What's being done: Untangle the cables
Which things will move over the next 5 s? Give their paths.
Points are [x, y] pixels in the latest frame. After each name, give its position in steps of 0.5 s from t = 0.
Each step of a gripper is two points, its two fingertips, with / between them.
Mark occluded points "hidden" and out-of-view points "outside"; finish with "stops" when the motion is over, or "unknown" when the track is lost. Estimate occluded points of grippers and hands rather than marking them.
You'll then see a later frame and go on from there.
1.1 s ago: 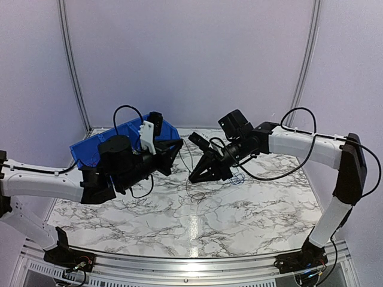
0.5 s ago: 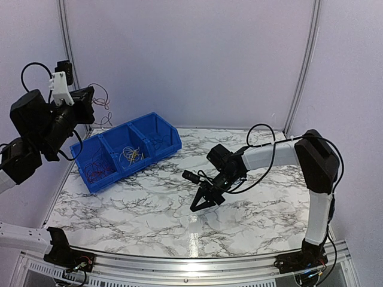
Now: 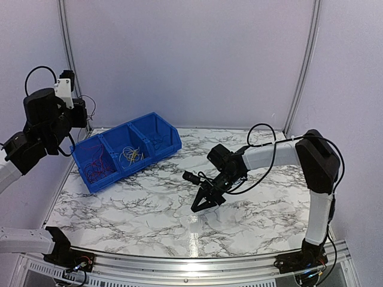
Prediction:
red cable: [88, 121] [93, 149] [96, 167] stops
blue cable: [236, 176] [236, 176] [236, 176] [236, 176] [236, 176] [236, 176] [231, 171] [218, 178] [209, 184] [207, 162] [213, 124]
robot's left gripper: [80, 101]/[81, 101] [80, 133]/[80, 133] [82, 151]/[91, 151] [96, 135]/[105, 135] [163, 159]/[174, 165] [177, 169]/[188, 174] [178, 176]/[190, 180] [186, 174]/[199, 181] [196, 164]/[208, 169] [207, 164]/[213, 166] [212, 179]/[214, 180]
robot's right gripper: [193, 211]/[193, 210] [195, 210]/[194, 208] [196, 206]/[195, 204] [221, 163]/[222, 158] [239, 164]/[242, 160] [234, 168]/[237, 162] [226, 167]/[226, 167] [215, 154]/[215, 154] [209, 158]/[209, 158] [207, 138]/[207, 138] [224, 74]/[224, 74]

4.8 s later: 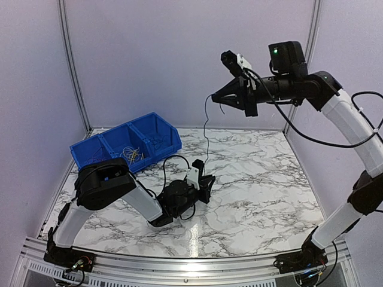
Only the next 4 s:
blue cable: [207, 139] [229, 107] [232, 126] [225, 151] [193, 149] [165, 139] [156, 136] [157, 138] [158, 139]
robot's left gripper: [212, 178]/[214, 179] [209, 187]/[210, 187] [195, 194]/[196, 194] [186, 166]/[186, 166] [164, 121]/[164, 121] [150, 104]/[150, 104] [149, 106]/[149, 106] [145, 116]/[156, 116] [135, 122]/[153, 121]
robot's right gripper: [213, 99]/[213, 98] [256, 39]/[256, 39] [274, 31]/[275, 31] [252, 103]/[253, 103] [224, 126]/[224, 126] [178, 123]/[178, 122] [171, 142]/[178, 134] [199, 135]/[204, 125] [217, 151]/[221, 139]

